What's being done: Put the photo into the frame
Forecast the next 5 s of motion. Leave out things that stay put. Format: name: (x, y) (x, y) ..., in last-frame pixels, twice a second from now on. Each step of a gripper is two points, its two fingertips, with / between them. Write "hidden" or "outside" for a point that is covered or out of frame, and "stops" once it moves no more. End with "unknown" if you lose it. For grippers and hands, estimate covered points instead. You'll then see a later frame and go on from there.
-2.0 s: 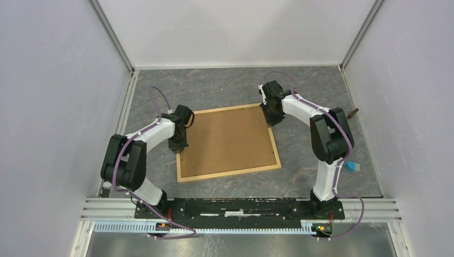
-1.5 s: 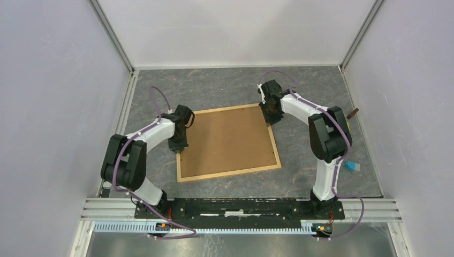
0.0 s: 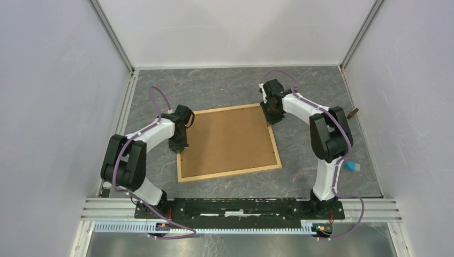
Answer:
robot's left gripper: (179, 152)/(179, 152) (179, 152)/(179, 152) (179, 152)/(179, 152) (179, 152)/(179, 152) (179, 152)/(179, 152) (179, 152)/(179, 152) (180, 152)/(180, 152) (189, 140)/(205, 140) (232, 165)/(245, 182) (241, 157)/(245, 171) (236, 147)/(245, 165)
robot's right gripper: (269, 124)/(272, 123) (269, 124)/(272, 124) (269, 125)/(272, 124) (267, 126)/(270, 125) (266, 127)/(270, 126) (266, 127)/(272, 125) (267, 125)/(275, 123) (272, 137)/(279, 135) (273, 136)/(273, 136) (271, 128)/(271, 128) (270, 119)/(278, 119)

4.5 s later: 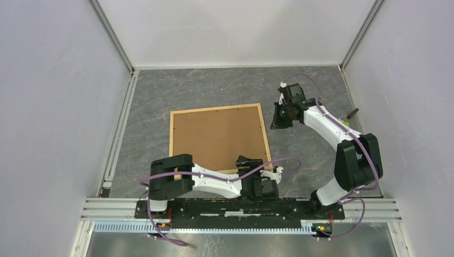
wooden picture frame with sunflower photo: (218, 140) (218, 140) (218, 140) (218, 140) (219, 140) (222, 140) (221, 124) (218, 102) (179, 79) (171, 99) (170, 108)
robot's left gripper: (241, 156)/(244, 168) (235, 148)/(245, 166) (228, 157)/(241, 175) (232, 163)/(244, 180) (240, 164)/(250, 182) (242, 159)/(248, 177) (243, 159)/(244, 166) (237, 129)/(239, 132) (164, 55)/(168, 54) (136, 106)/(136, 103) (136, 113)/(136, 110)
robot's right gripper: (271, 128)/(271, 128) (269, 120)/(278, 120) (266, 141)/(273, 140) (264, 144)/(269, 143) (267, 144)/(267, 144) (271, 148)/(271, 148) (272, 144)/(272, 144) (285, 91)/(305, 93) (293, 84)/(316, 85) (287, 93)/(308, 94) (286, 102)/(306, 102)

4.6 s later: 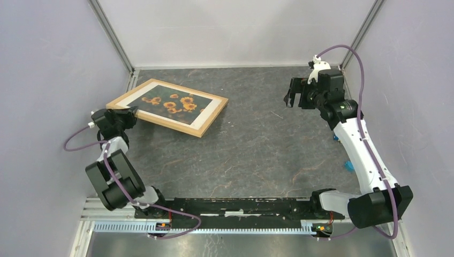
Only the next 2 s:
wooden picture frame with sunflower photo: (170, 105) (170, 109) (175, 118) stops
robot's left gripper: (137, 109)/(137, 106) (135, 117)/(135, 113) (131, 138)/(131, 122) (176, 92)/(190, 85) (158, 85)/(175, 94)
robot's right gripper: (285, 98)/(306, 98) (286, 102)/(306, 101) (287, 105)/(307, 104) (298, 107)/(321, 103) (311, 100)/(337, 96)

